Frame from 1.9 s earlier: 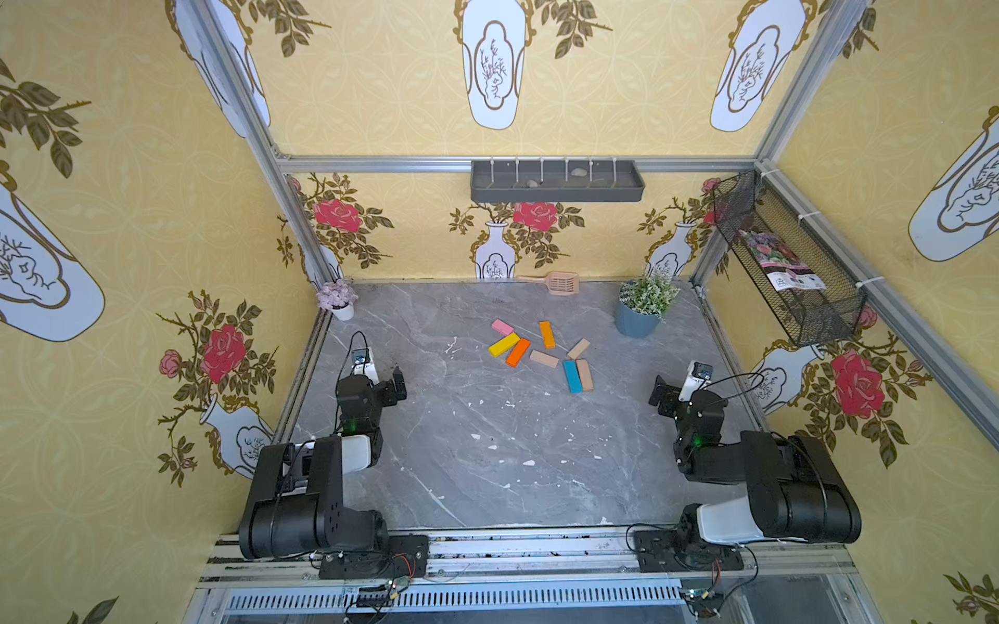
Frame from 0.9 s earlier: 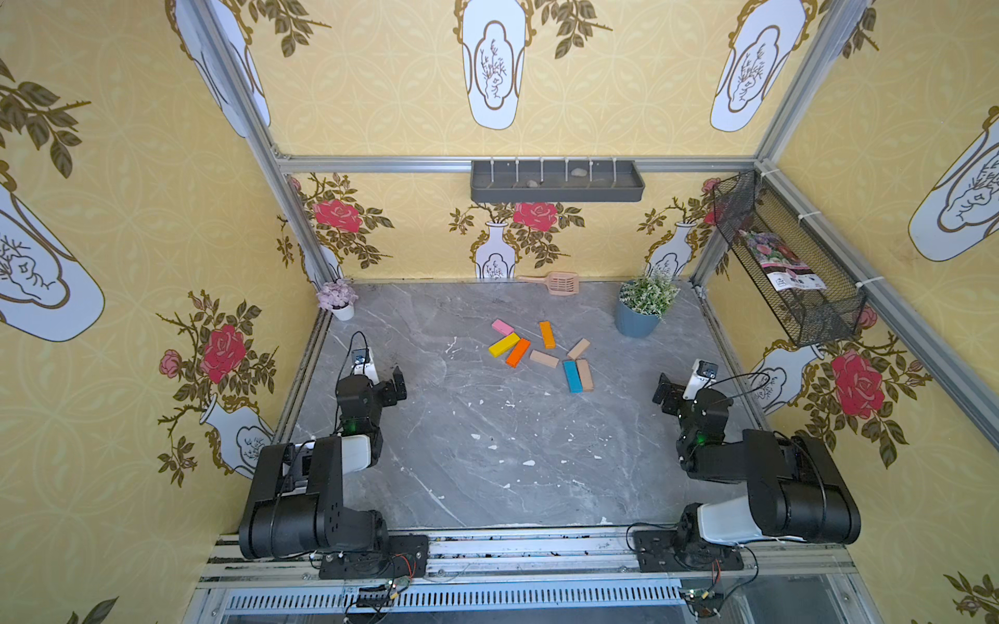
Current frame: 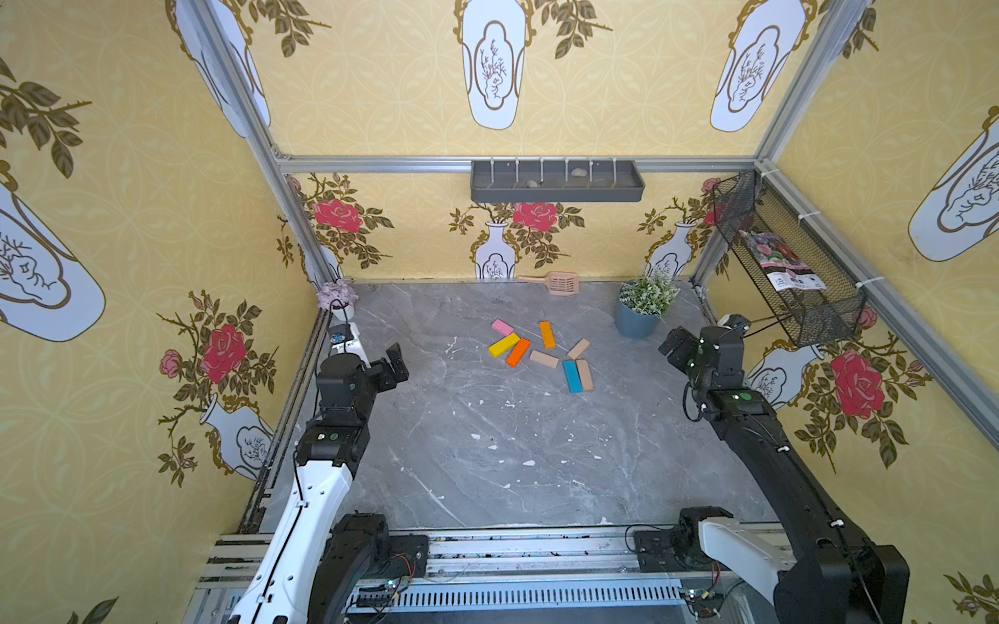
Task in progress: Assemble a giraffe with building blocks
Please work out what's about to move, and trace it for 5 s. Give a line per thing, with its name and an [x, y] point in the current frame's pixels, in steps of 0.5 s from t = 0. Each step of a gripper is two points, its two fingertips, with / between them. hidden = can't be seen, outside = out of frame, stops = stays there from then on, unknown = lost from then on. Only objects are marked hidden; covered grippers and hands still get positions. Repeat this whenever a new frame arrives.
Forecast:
robot's left gripper: [353, 358]/[396, 346] [355, 400]/[388, 378] [431, 357]/[464, 354] [460, 314]/[490, 320] [478, 315]/[503, 324] [495, 323]/[518, 332] [486, 323]/[508, 331] [484, 323]/[510, 334] [489, 322]/[511, 337] [490, 319]/[509, 334] [487, 320]/[503, 331]
robot's right gripper: [671, 330]/[705, 353] [650, 363]/[682, 384] [596, 376]/[630, 382] [592, 373]/[627, 378] [591, 373]/[626, 377] [590, 372]/[625, 377] [590, 372]/[625, 377] [587, 373]/[622, 377] stops

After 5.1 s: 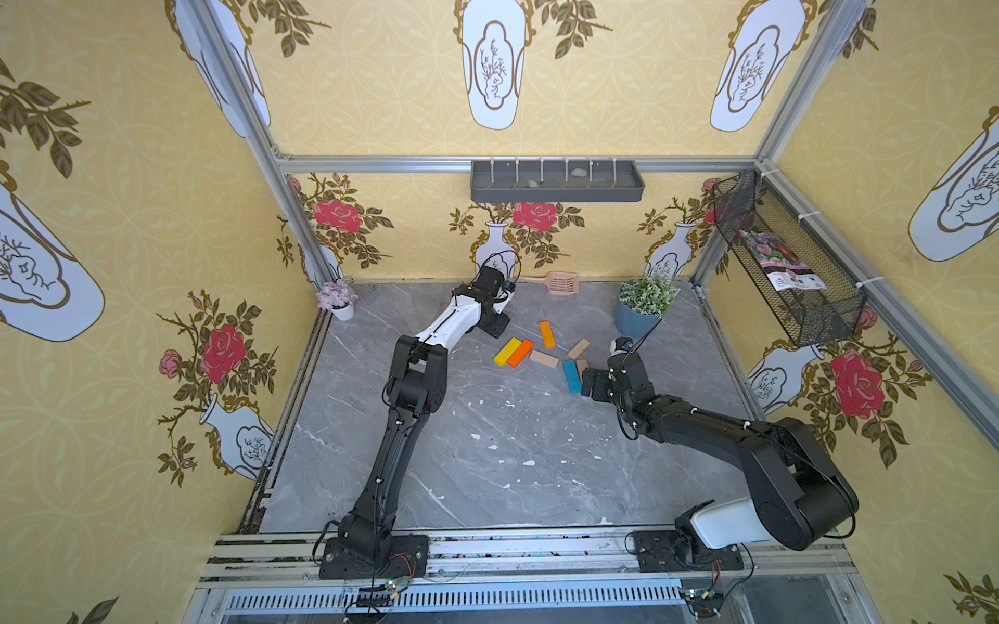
robot's left gripper: [484, 320]/[500, 330] [458, 331]/[477, 331] [444, 330]/[464, 326] [443, 331]/[463, 327] [448, 329]/[468, 324] [448, 332]/[481, 326] [422, 378]/[457, 363] [414, 383]/[448, 366] [418, 380]/[452, 364] [419, 381]/[453, 364] [409, 380]/[444, 363]
robot's right gripper: [583, 373]/[617, 376] [583, 371]/[617, 374] [583, 374]/[617, 376] [581, 375]/[616, 376] [581, 374]/[615, 376] [580, 373]/[615, 374] [533, 355]/[565, 351] [475, 346]/[504, 344] [477, 355]/[506, 355] [486, 354]/[516, 356] [490, 351]/[511, 351]

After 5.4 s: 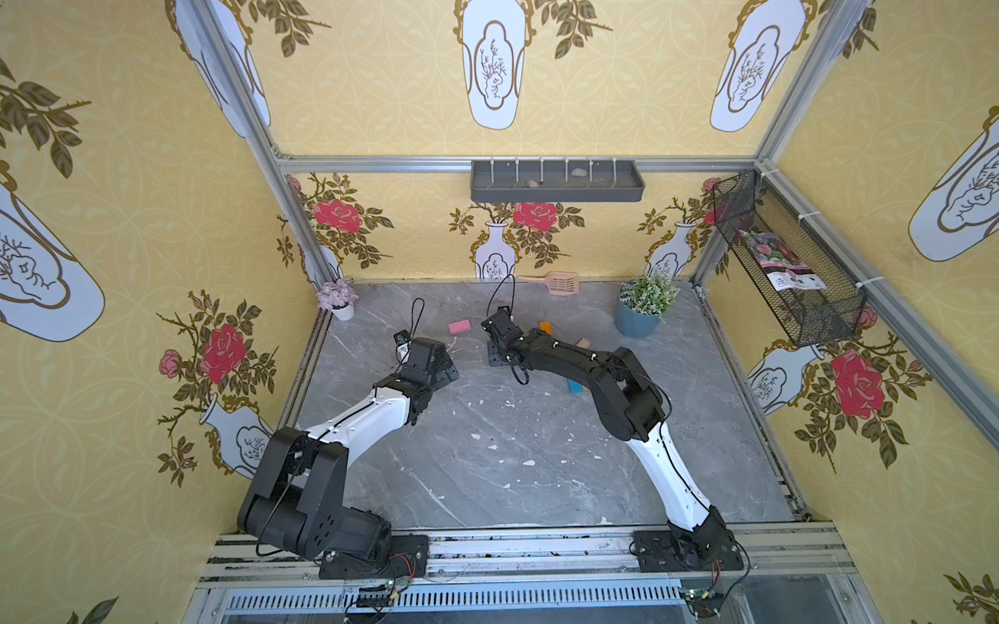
robot's left gripper: [410, 380]/[446, 363] [400, 388]/[435, 368] [409, 382]/[441, 361] [412, 382]/[444, 361] [412, 381]/[445, 361] [413, 380]/[445, 360] [413, 380]/[445, 360] [413, 379]/[445, 360] [413, 379]/[446, 359] [407, 385]/[440, 365] [472, 378]/[503, 371]
robot's right gripper: [493, 352]/[508, 350] [486, 360]/[501, 355] [493, 359]/[500, 356] [481, 345]/[489, 343] [479, 339]/[487, 336] [475, 339]/[486, 335] [476, 341]/[486, 337] [473, 340]/[482, 337] [467, 342]/[487, 335] [490, 345]/[519, 336] [522, 364]/[544, 361]

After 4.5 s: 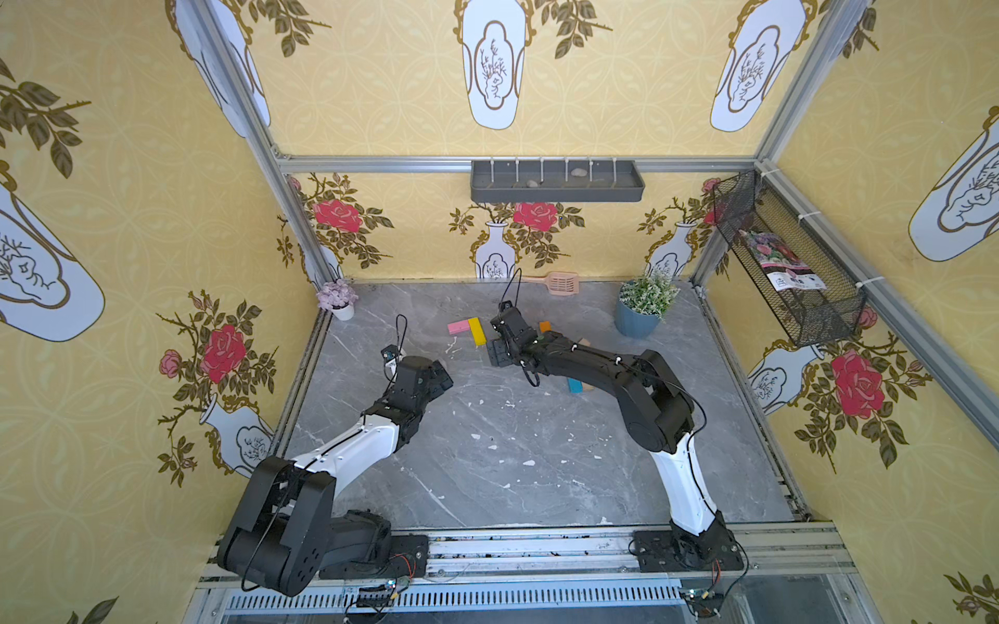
dark orange block: hidden [523, 354] hidden [499, 362] [489, 362] hidden hidden hidden hidden [484, 357] [484, 357]
robot's left gripper: [408, 387]/[441, 367] [474, 378]/[504, 371] [461, 374]/[494, 367] [428, 376]/[463, 363] [419, 377]/[454, 362] [421, 379]/[456, 364] [409, 381]/[443, 363] [407, 381]/[441, 362] [408, 381]/[441, 362] [411, 379]/[445, 361] [451, 373]/[485, 364]
robot's right gripper: [494, 347]/[522, 339] [522, 365]/[543, 361] [521, 363]/[534, 360] [516, 379]/[524, 376] [488, 376]/[496, 374] [484, 371]/[492, 370] [482, 365]/[490, 364] [482, 364]/[490, 363] [480, 364]/[488, 363] [484, 362]/[503, 358] [553, 385]/[574, 383]

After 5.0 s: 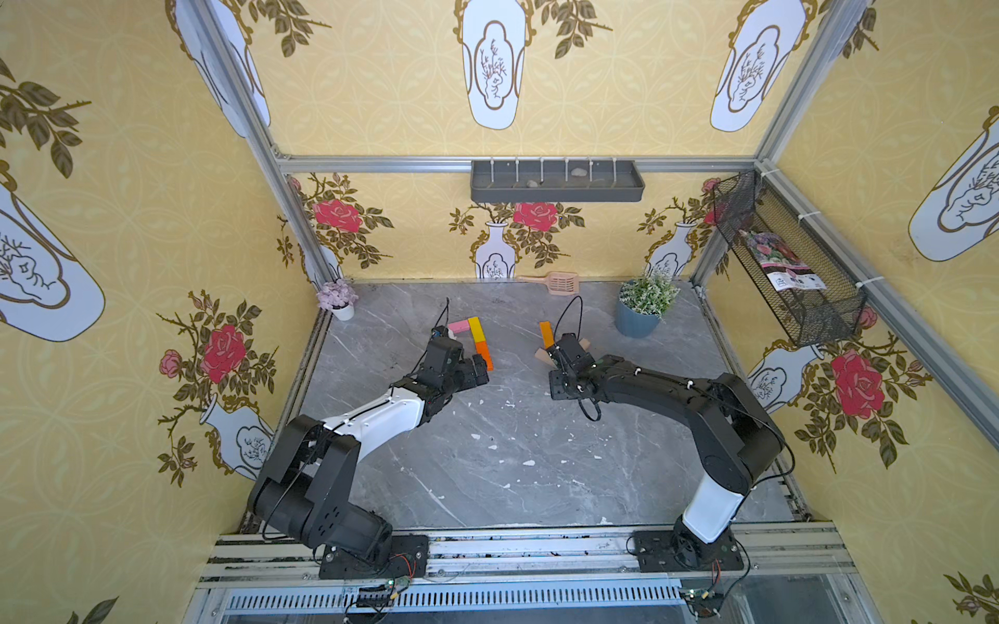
robot's left gripper: [451, 373]/[485, 364] [467, 377]/[502, 373] [466, 377]/[501, 373] [465, 377]/[500, 373] [465, 376]/[500, 373] [464, 375]/[499, 372] [445, 374]/[481, 367] [422, 378]/[458, 365] stops
robot's right gripper: [553, 385]/[574, 383] [559, 379]/[580, 377] [560, 376]/[576, 374] [555, 377]/[572, 375] [559, 380]/[576, 377] [559, 382]/[571, 380] [544, 407]/[553, 405] [501, 404]/[510, 402] [488, 399]/[497, 397] stops

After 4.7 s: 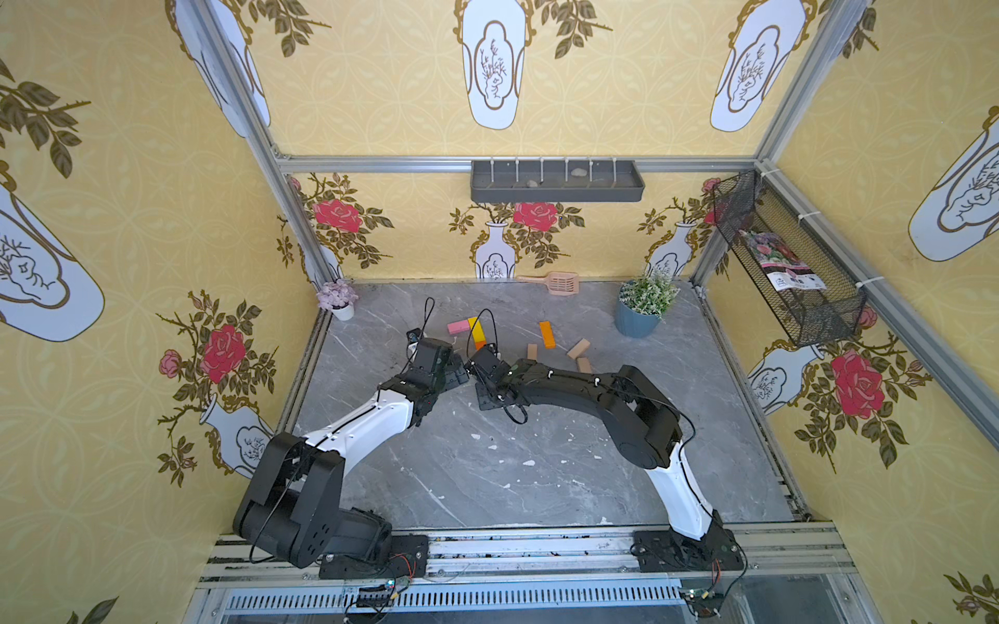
robot's left gripper: [422, 378]/[459, 364] [417, 380]/[452, 364] [416, 380]/[452, 364] [415, 379]/[451, 364] [408, 372]/[445, 356] [526, 354]/[562, 359] [562, 366]/[599, 368] [559, 376]/[591, 380] [566, 377]/[598, 381] [549, 383]/[573, 388] [550, 369]/[577, 388]
robot's right gripper: [487, 394]/[496, 392] [488, 391]/[497, 389] [487, 390]/[496, 388] [483, 392]/[504, 387] [567, 377]/[595, 376] [632, 380]/[669, 397] [652, 384]/[686, 409] [647, 382]/[681, 406] stops

